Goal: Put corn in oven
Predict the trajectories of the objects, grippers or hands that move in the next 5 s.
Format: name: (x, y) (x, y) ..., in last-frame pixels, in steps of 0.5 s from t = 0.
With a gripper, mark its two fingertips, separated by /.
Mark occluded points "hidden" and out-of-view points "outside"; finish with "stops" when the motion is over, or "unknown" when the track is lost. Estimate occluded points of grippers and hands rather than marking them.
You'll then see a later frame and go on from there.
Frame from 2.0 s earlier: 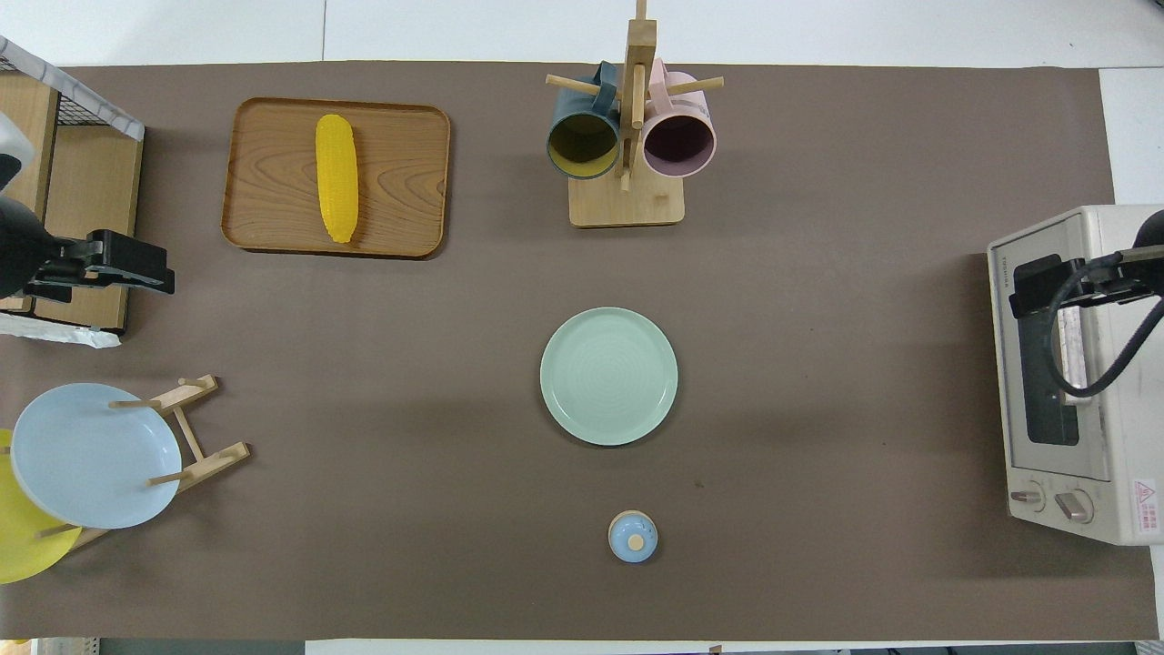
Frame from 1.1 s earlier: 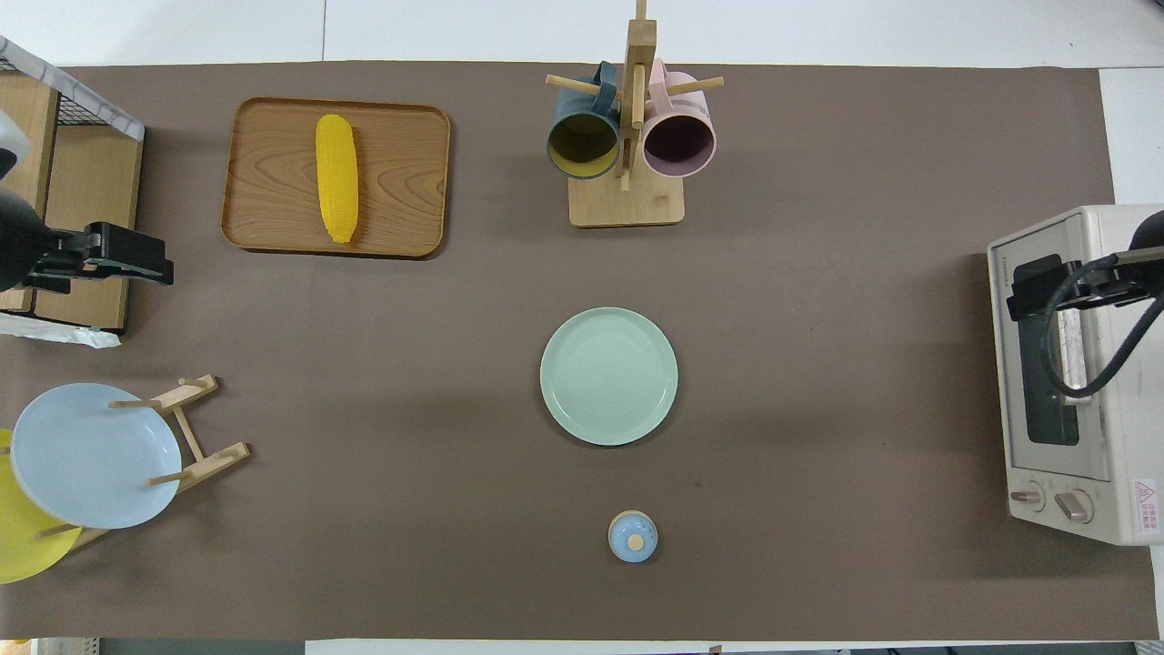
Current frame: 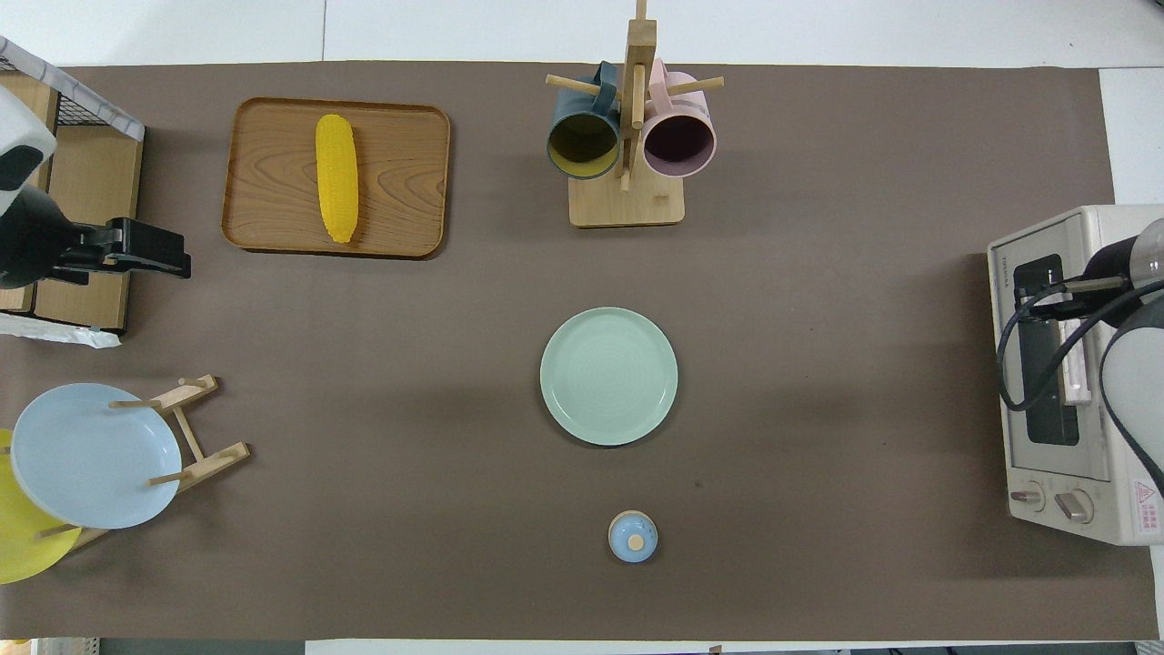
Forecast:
yellow corn cob: (337, 178) (337, 178) (337, 178) (337, 178) (337, 178) (337, 178) (337, 178) (340, 176) (378, 220) (470, 316) (590, 407)
toaster oven door with glass window: (1048, 346) (1048, 346) (1048, 346) (1046, 346) (1032, 347) (995, 350) (959, 354) (946, 357) stops
robot's left gripper: (177, 264)/(80, 271) (250, 220)/(167, 225) (316, 196)/(245, 200) (357, 160)/(293, 166) (352, 148)/(288, 154) (364, 155)/(304, 161) (358, 155)/(313, 159) (354, 149)/(319, 155) (387, 167)/(348, 181) (498, 296)/(457, 310) (602, 358)/(563, 368)
robot's right gripper: (1024, 311)/(1023, 311) (1045, 329)/(1045, 329) (1069, 335)/(1069, 335) (1072, 336)/(1071, 336) (1054, 336)/(1053, 336) (954, 338)/(953, 338) (895, 336)/(894, 336) (869, 341)/(868, 341) (841, 342)/(841, 342) (858, 323)/(851, 324) (946, 302)/(902, 305)

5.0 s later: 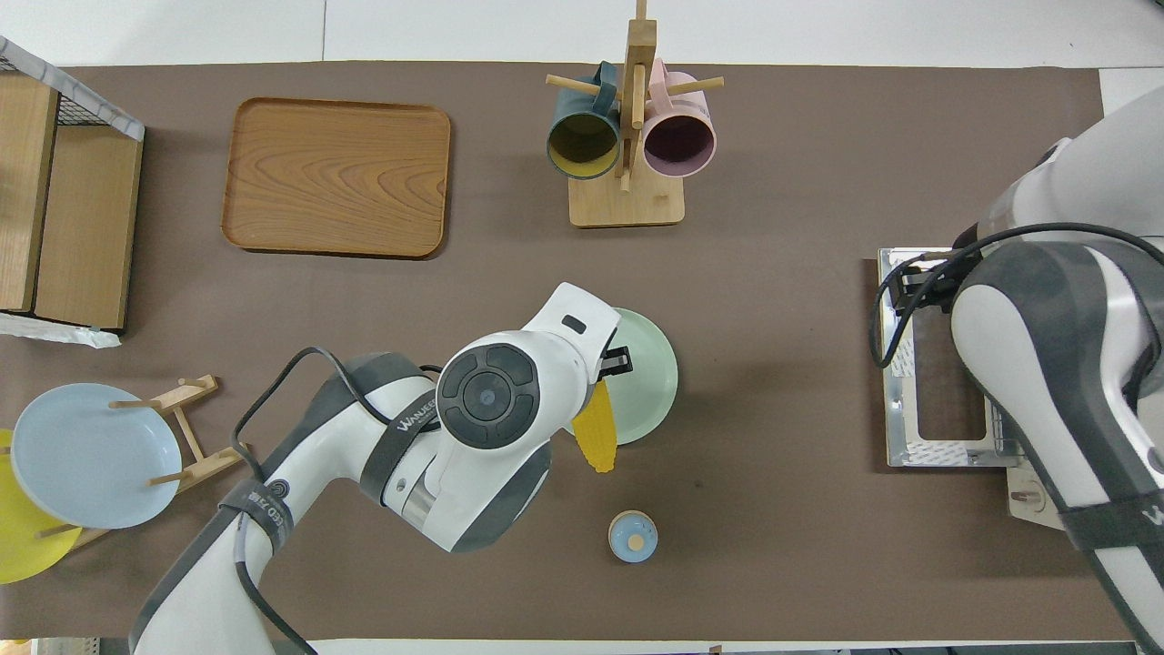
yellow corn cob: (589, 408) (618, 393) (624, 383) (624, 378) (624, 378) (624, 378) (624, 378) (624, 378) (640, 369) (689, 332) hidden
pale green plate: (609, 375) (609, 375) (609, 375) (609, 375) (609, 375) (609, 375) (609, 375) (609, 375) (622, 363) (663, 326) hidden
robot's left gripper: (601, 359)/(562, 368) (631, 356)/(594, 361) (639, 350)/(582, 357) (549, 307)/(479, 319) (385, 259)/(307, 266) (203, 258)/(117, 265) (191, 262)/(103, 269) (169, 279)/(75, 286) (165, 285)/(70, 292) (181, 274)/(87, 279) (184, 273)/(90, 278)
robot's right gripper: (943, 303)/(900, 306) (948, 287)/(881, 294) (926, 284)/(846, 294) (911, 285)/(831, 296) (751, 308)/(672, 312) (584, 363)/(513, 365) (566, 369)/(513, 371) (559, 382)/(526, 384) (546, 380)/(543, 380) (598, 337)/(597, 337) (740, 325)/(738, 325)

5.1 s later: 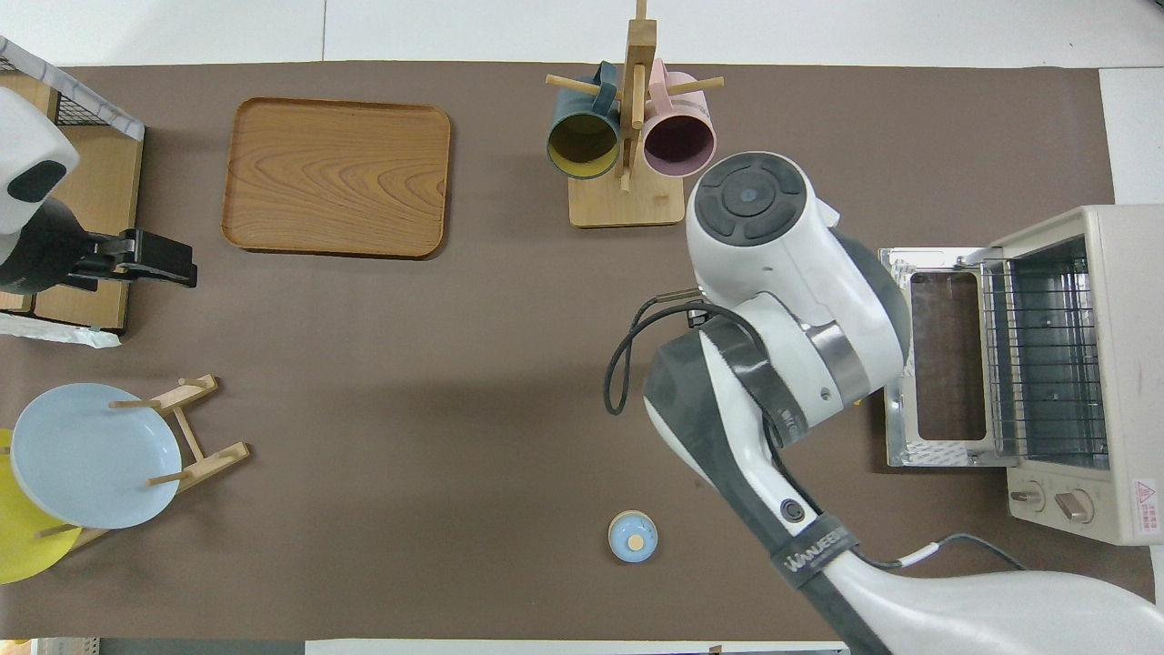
yellow corn cob: hidden (1014, 315) (1062, 322) hidden hidden hidden hidden hidden hidden hidden hidden
toaster oven door with glass window: (944, 357) (944, 357) (944, 357) (944, 357) (944, 357) (944, 357) (944, 357) (950, 356) (963, 355) (977, 353) (1019, 348)
robot's right gripper: (755, 324)/(753, 324) (909, 312)/(907, 312) (960, 329)/(958, 330) (980, 354)/(978, 354) (985, 359)/(967, 361) (987, 345)/(960, 351) (900, 332)/(900, 332) (862, 342)/(861, 342) (868, 345)/(867, 346) (908, 339)/(907, 340) (1044, 330)/(1044, 330)

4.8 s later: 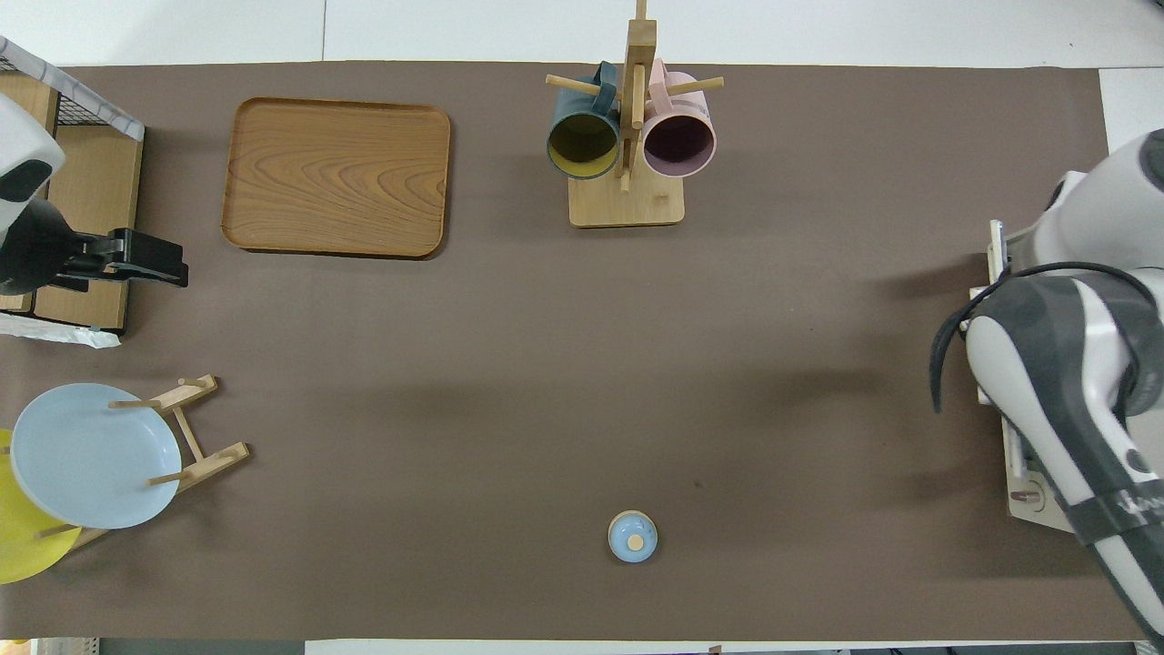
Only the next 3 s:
toaster oven door with glass window: (1004, 349) (1037, 346) (1046, 346) stops
robot's right gripper: (989, 332)/(988, 332) (1053, 333)/(1053, 334) (1093, 340)/(1092, 340) (1087, 322)/(1063, 329) (1120, 298)/(1030, 322) (1102, 284)/(1010, 308) (1102, 286)/(1009, 307)

